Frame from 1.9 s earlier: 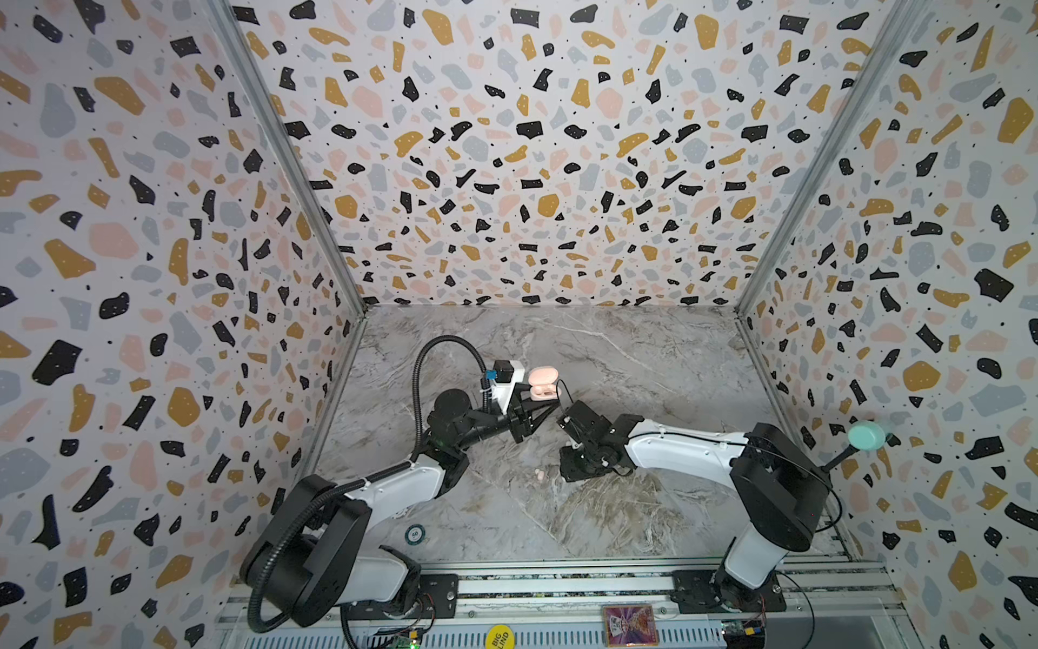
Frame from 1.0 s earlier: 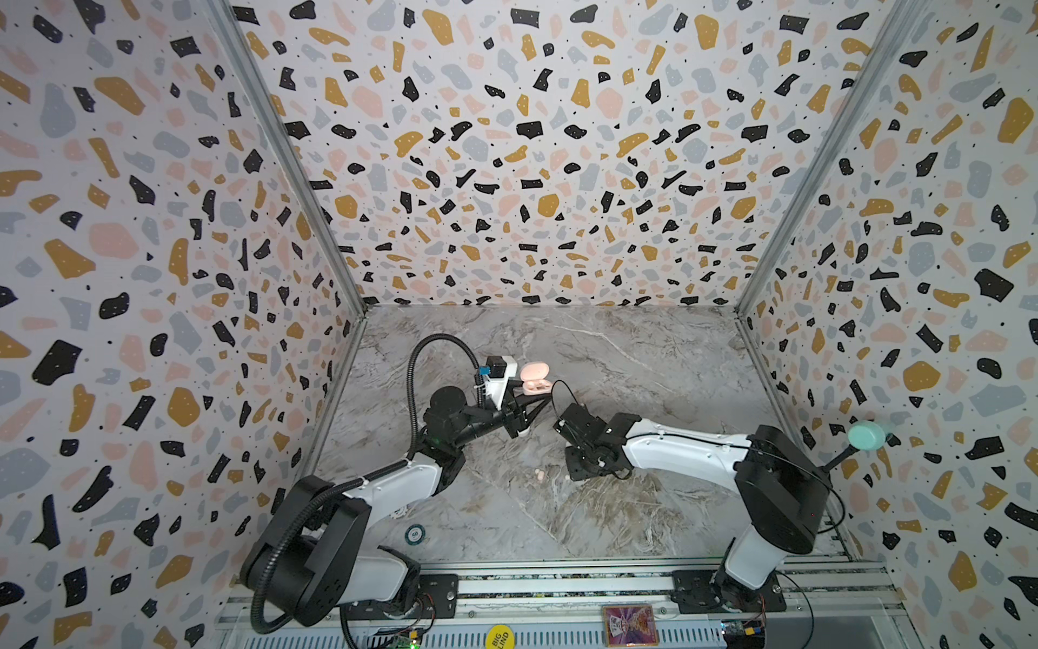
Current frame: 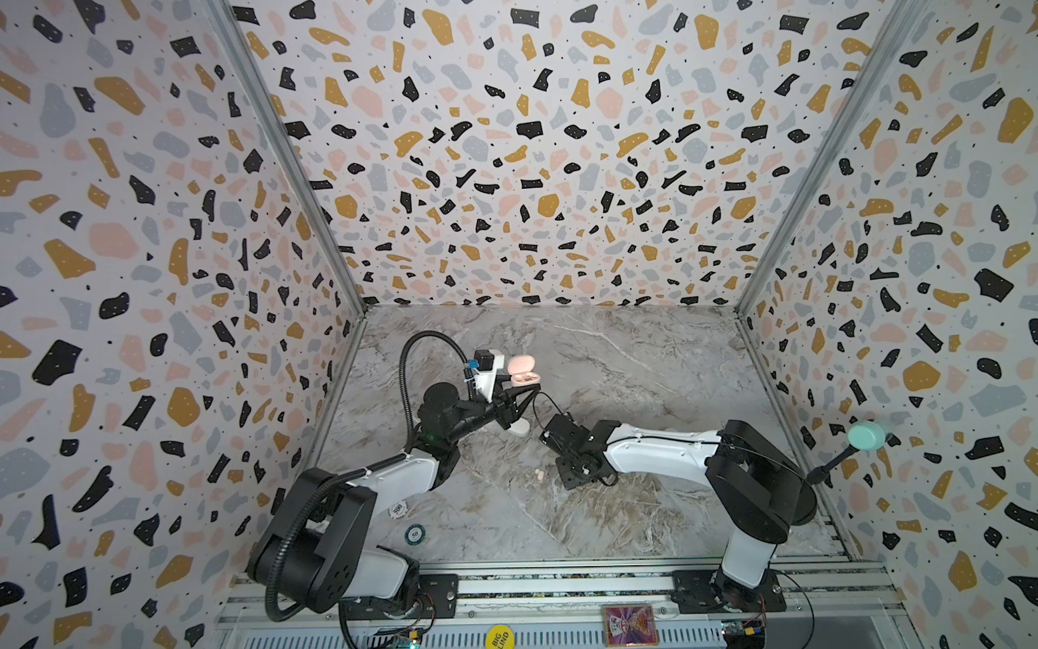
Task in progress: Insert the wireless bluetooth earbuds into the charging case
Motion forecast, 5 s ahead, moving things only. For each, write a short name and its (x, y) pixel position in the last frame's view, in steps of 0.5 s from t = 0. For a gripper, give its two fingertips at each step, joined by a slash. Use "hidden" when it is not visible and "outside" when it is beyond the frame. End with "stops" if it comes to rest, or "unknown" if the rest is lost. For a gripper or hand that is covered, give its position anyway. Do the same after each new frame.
robot's right gripper: (569, 474)/(588, 467) (603, 455)/(623, 450) (583, 462)/(604, 459) (586, 464)/(603, 464) (588, 462)/(599, 462) (587, 466)/(598, 465) (580, 462)/(592, 461) (580, 462)/(592, 460) (583, 463)/(595, 461) stops

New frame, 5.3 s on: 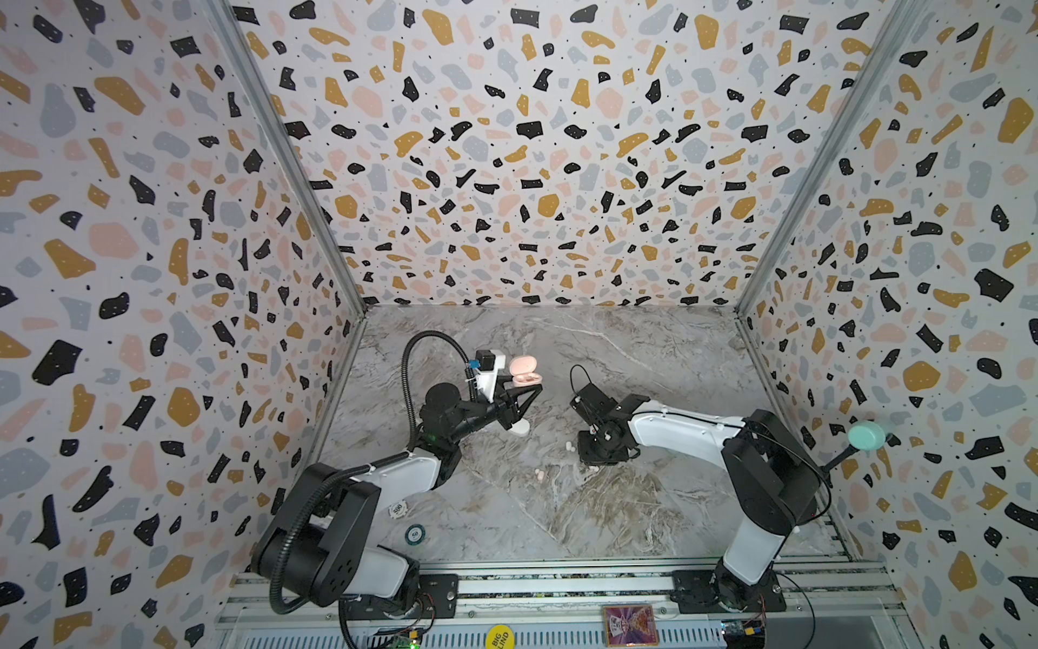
pink charging case: (524, 370) (524, 370) (535, 378) (558, 384) (583, 393) (584, 395) (584, 396) (584, 397) (584, 397) (583, 396) (559, 381)
pink earbud: (587, 471) (586, 472) (588, 456) (602, 418) (607, 400) (602, 400) (596, 402) (591, 403) (587, 404) (587, 404) (565, 391)
robot's left gripper: (532, 379)/(541, 388) (532, 379)/(541, 388) (540, 385)/(549, 394) (564, 392)/(571, 405) (590, 398)/(595, 415) (592, 402)/(597, 419) (592, 403)/(597, 421) (592, 404)/(597, 421) (592, 404)/(597, 422) (592, 403)/(597, 420) (567, 388)/(574, 403)
robot's right gripper: (588, 460)/(596, 460) (587, 466)/(593, 466) (584, 455)/(590, 455) (601, 412)/(605, 412) (608, 400)/(611, 399) (602, 398)/(604, 397) (592, 401)/(593, 400) (589, 401)/(590, 400) (586, 400)/(592, 398) (588, 398)/(596, 395) (580, 418)/(591, 410)

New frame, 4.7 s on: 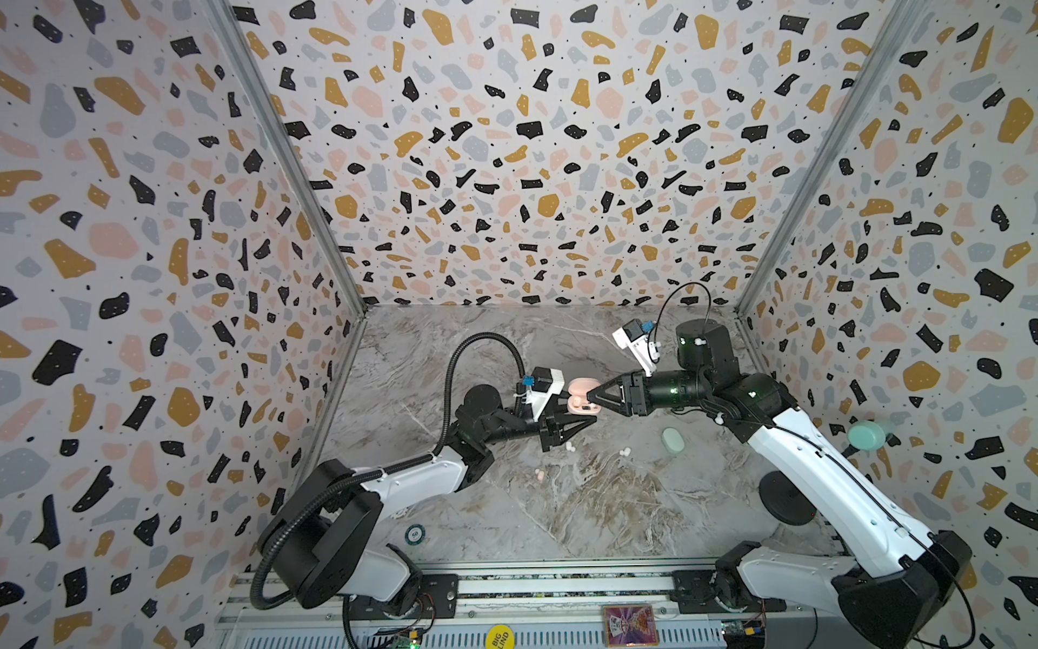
pink charging case: (582, 396) (546, 373) (520, 356) (512, 352) stops
pink earbud: (587, 404) (552, 382) (527, 364) (519, 360) stops
robot's left gripper: (590, 401)/(595, 418) (551, 378)/(558, 390) (524, 361)/(533, 371) (517, 358)/(527, 368) stops
robot's right gripper: (587, 397)/(596, 393) (568, 455)/(582, 445) (537, 498)/(556, 484) (533, 482)/(549, 470) (560, 460)/(575, 451) (567, 446)/(584, 439) (547, 455)/(564, 452) (543, 450)/(560, 448) (542, 447)/(559, 445) (529, 451)/(545, 447) (526, 452)/(542, 447)

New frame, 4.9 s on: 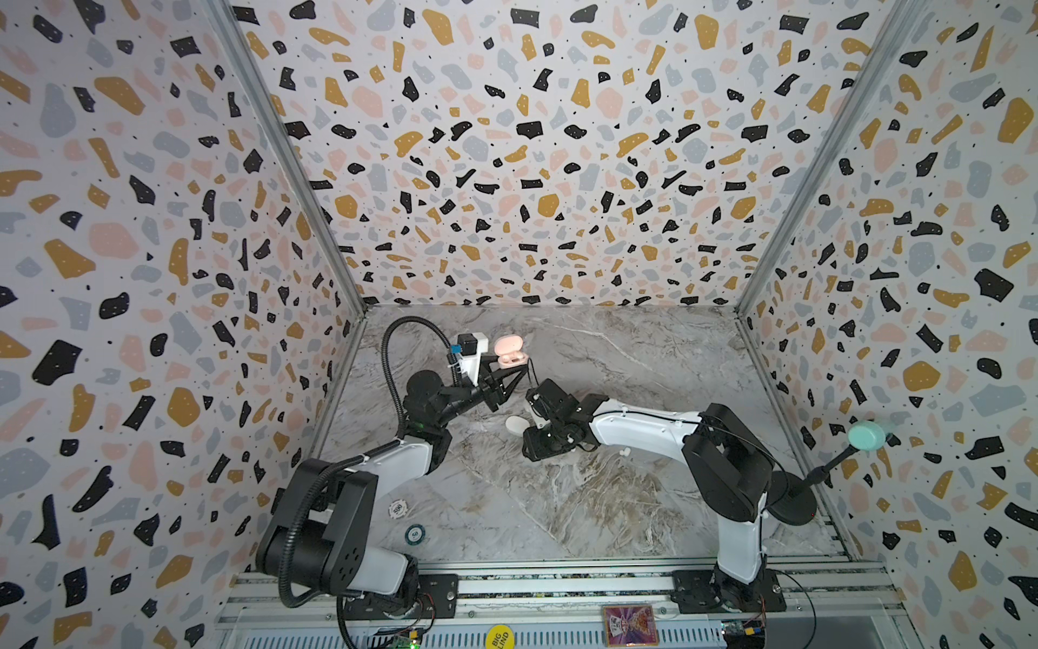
robot's right gripper: (523, 452)/(540, 448) (530, 446)/(546, 443) (539, 426)/(550, 424) (534, 431)/(544, 428) (531, 430)/(541, 427) (531, 435)/(541, 432) (533, 438)/(543, 435) (531, 438)/(545, 434) (532, 437)/(550, 431) stops

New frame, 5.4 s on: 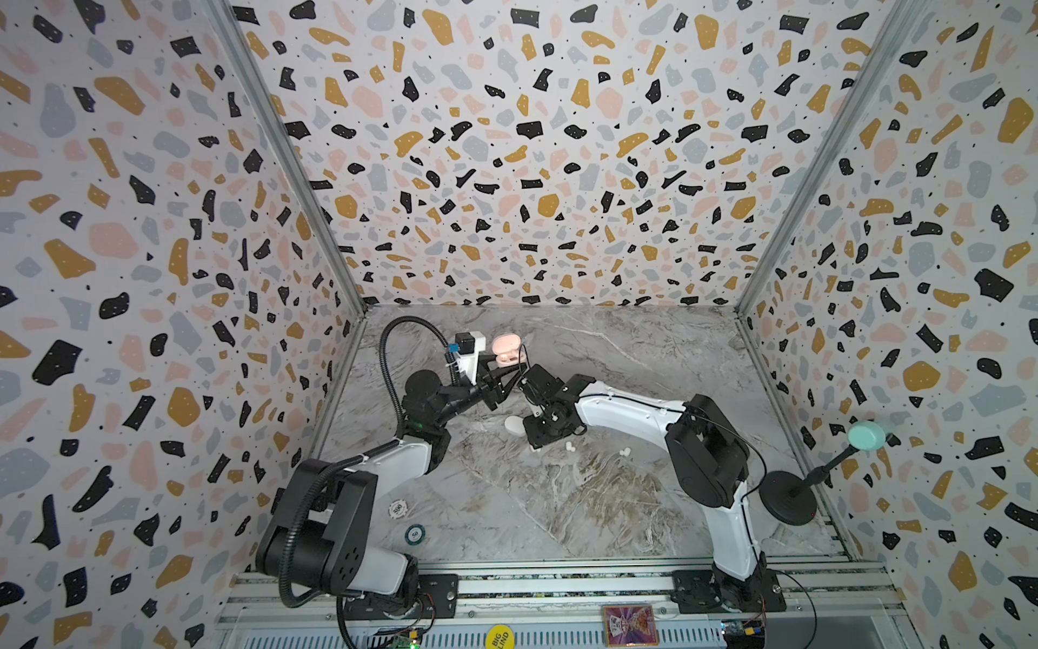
pink charging case: (508, 349) (508, 349) (506, 349) (506, 349) (507, 350) (508, 351) (512, 353) (520, 362) (526, 371) (530, 379) (530, 380)
pink earbud: (516, 357) (516, 357) (515, 357) (514, 357) (515, 358) (516, 359) (520, 361) (526, 370) (533, 380) (537, 388) (537, 388)
robot's left gripper: (516, 356)/(525, 365) (516, 356)/(525, 365) (515, 356)/(525, 365) (515, 357)/(524, 366) (515, 357)/(525, 366) (515, 358)/(525, 367) (519, 360)/(528, 369) (527, 371)/(537, 380) (534, 380)/(544, 390) (535, 388)/(545, 399) (535, 388)/(545, 399)
robot's right gripper: (529, 441)/(546, 434) (527, 445)/(538, 440) (525, 446)/(535, 441) (528, 446)/(535, 442) (531, 446)/(535, 444) (540, 452)/(544, 450) (552, 438)/(566, 434) (590, 449)/(612, 448) (621, 490)/(647, 492) (632, 572)/(663, 574) (648, 585)/(674, 589)

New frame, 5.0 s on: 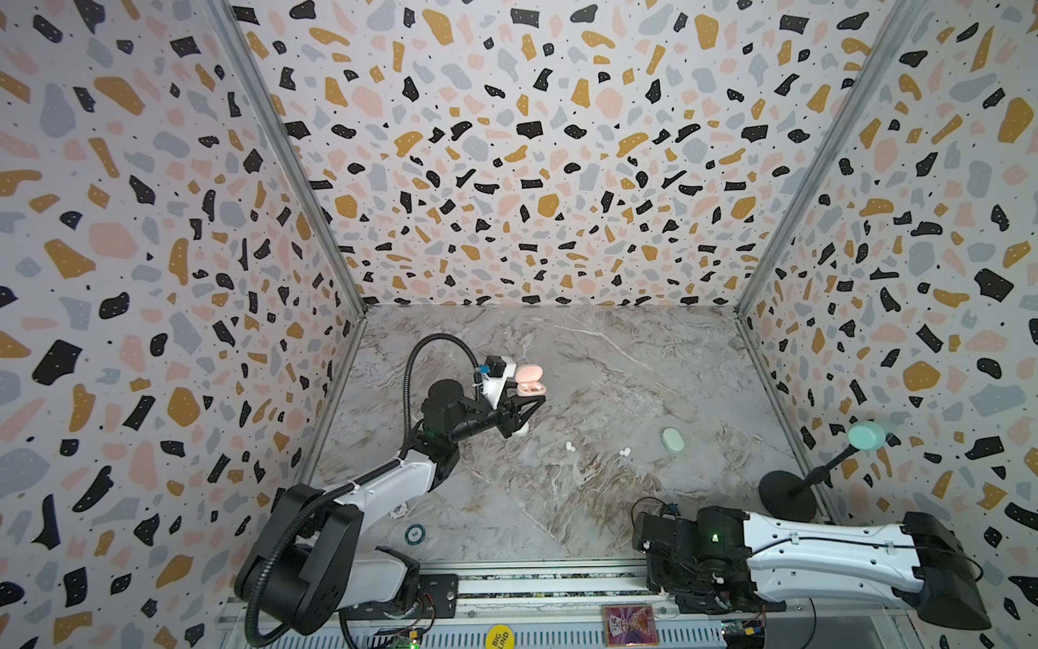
pink charging case: (530, 380) (529, 380) (529, 380) (529, 380) (535, 385) (549, 392) (559, 394) stops
pink earbud: (537, 388) (535, 388) (535, 388) (535, 388) (541, 393) (556, 400) (565, 403) stops
robot's left gripper: (535, 388)/(545, 399) (534, 388)/(544, 399) (534, 389)/(544, 400) (533, 389)/(543, 400) (536, 391)/(546, 402) (552, 400)/(561, 414) (568, 400)/(576, 416) stops
robot's right gripper: (649, 585)/(675, 589) (651, 583)/(669, 584) (653, 585)/(665, 586) (653, 581)/(662, 581) (622, 511)/(630, 512) (589, 415)/(595, 416) (568, 391)/(572, 392) (557, 397)/(560, 398) (553, 397)/(556, 398) (553, 395)/(562, 398) (569, 392)/(581, 395)

